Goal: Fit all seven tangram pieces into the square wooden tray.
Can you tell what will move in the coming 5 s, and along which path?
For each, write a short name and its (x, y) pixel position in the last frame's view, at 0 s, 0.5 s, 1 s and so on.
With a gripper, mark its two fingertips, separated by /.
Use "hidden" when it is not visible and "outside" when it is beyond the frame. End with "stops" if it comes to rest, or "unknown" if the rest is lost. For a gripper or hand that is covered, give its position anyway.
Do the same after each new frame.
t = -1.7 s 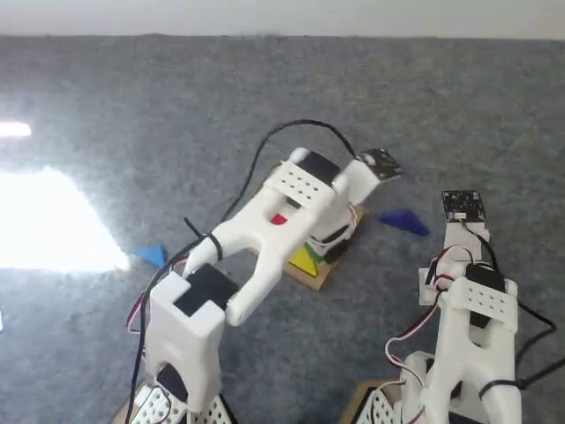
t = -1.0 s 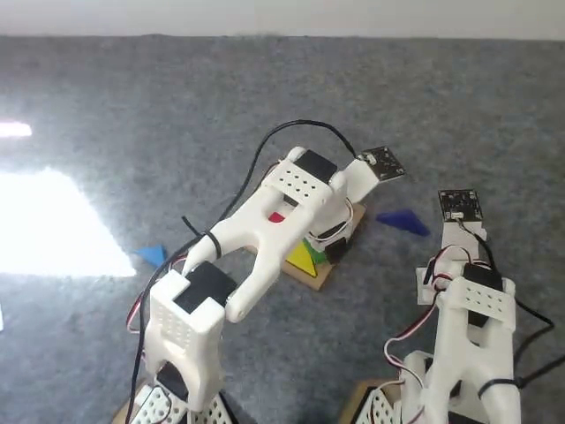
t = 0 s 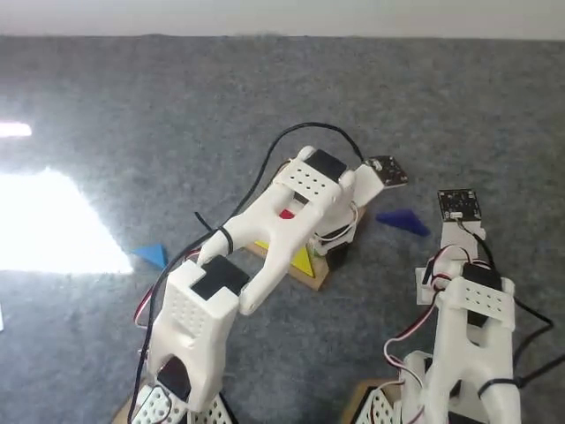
left gripper: (307, 246)/(334, 265) (304, 235)/(329, 252) (300, 225)/(324, 239) (313, 231)/(338, 247) (299, 222)/(324, 237) (263, 180)/(290, 193) (231, 187)/(259, 200) (166, 219)/(200, 223) (133, 248)/(169, 243) (149, 239)/(187, 232) (153, 249)/(192, 243)
right gripper: (435, 272)/(450, 272) (435, 272)/(450, 272) (434, 272)/(449, 272) (434, 272)/(449, 272) (434, 272)/(449, 272) (434, 272)/(449, 272) (432, 272)/(447, 272) (421, 272)/(436, 270) (415, 271)/(431, 267) (419, 243)/(440, 237) (377, 212)/(400, 195)

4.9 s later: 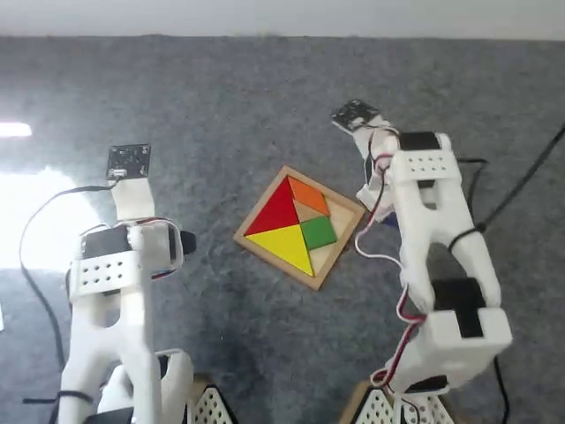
purple triangle piece: (403, 222) (403, 222) (403, 222) (400, 224) (396, 223) (382, 215) (347, 217) (338, 217) (329, 217) (323, 219) (330, 220)
right gripper: (374, 209)/(399, 193) (389, 224)/(404, 201) (403, 239)/(410, 208) (400, 236)/(406, 212) (395, 231)/(401, 213) (378, 219)/(386, 204) (337, 210)/(352, 202) (329, 210)/(344, 203) (321, 210)/(336, 204) (314, 212)/(330, 207) (319, 215)/(335, 210)

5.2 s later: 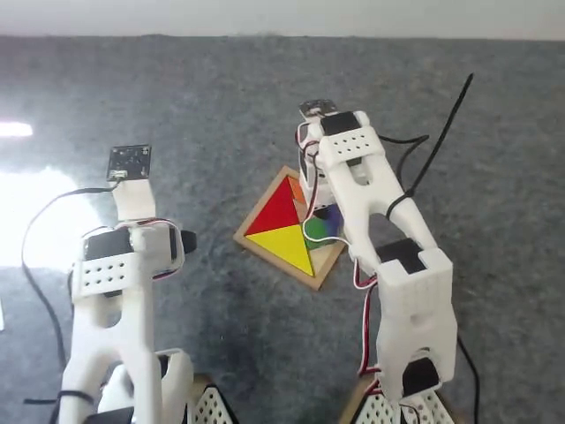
left gripper: (153, 249)/(192, 243) (153, 249)/(192, 243) (153, 249)/(192, 243) (152, 248)/(191, 242) (149, 251)/(186, 244) (140, 268)/(171, 260) (141, 255)/(172, 246) (141, 240)/(158, 236) (150, 231)/(166, 229) (148, 252)/(165, 250) (156, 252)/(175, 253)
right gripper: (322, 215)/(339, 209) (324, 212)/(343, 207) (323, 215)/(343, 208) (327, 210)/(347, 202) (340, 218)/(361, 211) (390, 263)/(411, 257) (387, 273)/(408, 268) (386, 275)/(407, 269) (386, 280)/(407, 275) stops

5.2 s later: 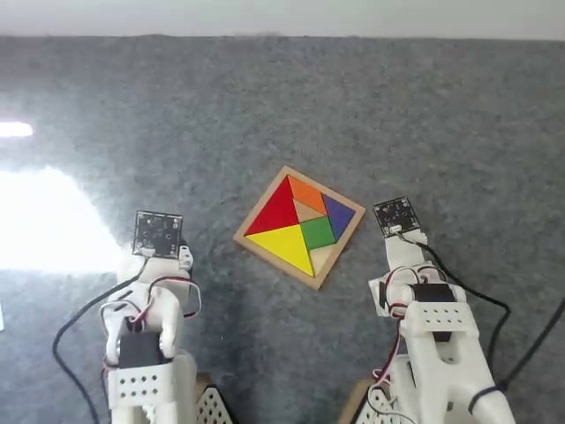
small blue triangle piece: hidden hidden hidden hidden (344, 155) (342, 152) (340, 149) (338, 146) (334, 146) (339, 144) (347, 145)
left gripper: (162, 247)/(181, 249) (164, 262)/(183, 264) (165, 276)/(185, 279) stops
right gripper: (385, 284)/(406, 279) (385, 284)/(406, 279) (385, 284)/(406, 279) (385, 284)/(406, 279) (385, 284)/(406, 279) (367, 236)/(390, 235) (350, 187)/(373, 190) (332, 138)/(357, 146) (324, 140)/(348, 148) (331, 141)/(351, 148) (337, 138)/(356, 144)

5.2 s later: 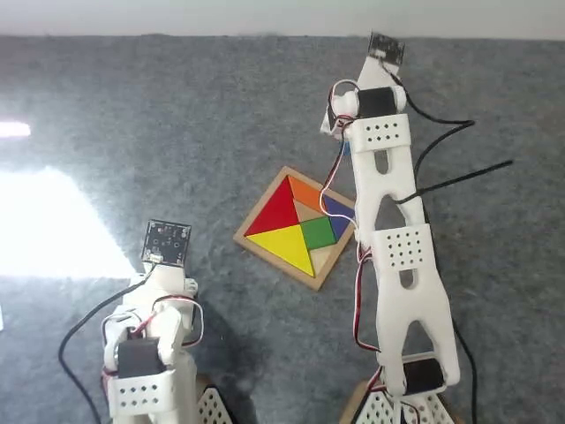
small blue triangle piece: (350, 146) hidden hidden hidden hidden hidden hidden hidden hidden hidden (369, 183)
right gripper: (337, 136)/(357, 142) (327, 144)/(346, 148) (340, 144)/(359, 151) (341, 158)/(360, 165) (325, 140)/(348, 143) (322, 139)/(345, 142) (328, 144)/(350, 147) (339, 151)/(358, 155) (338, 129)/(358, 133) (348, 147)/(367, 151) (357, 167)/(378, 171)

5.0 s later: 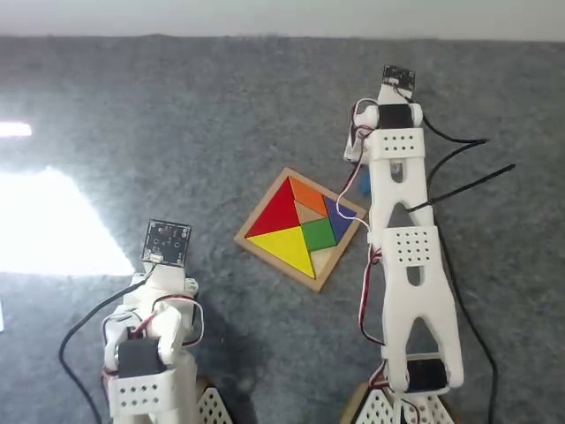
small blue triangle piece: (369, 183) (374, 181) (374, 181) (374, 181) (374, 181) (374, 181) (377, 184) (377, 185) (361, 182) (334, 207) (328, 250)
right gripper: (357, 167)/(378, 171) (374, 119)/(401, 126) (349, 178)/(373, 191) (354, 175)/(375, 189) (359, 171)/(378, 188) (364, 168)/(381, 186) (369, 171)/(385, 187) (370, 172)/(385, 186) (350, 171)/(368, 183) (319, 200)/(341, 208) (311, 245)/(334, 248)

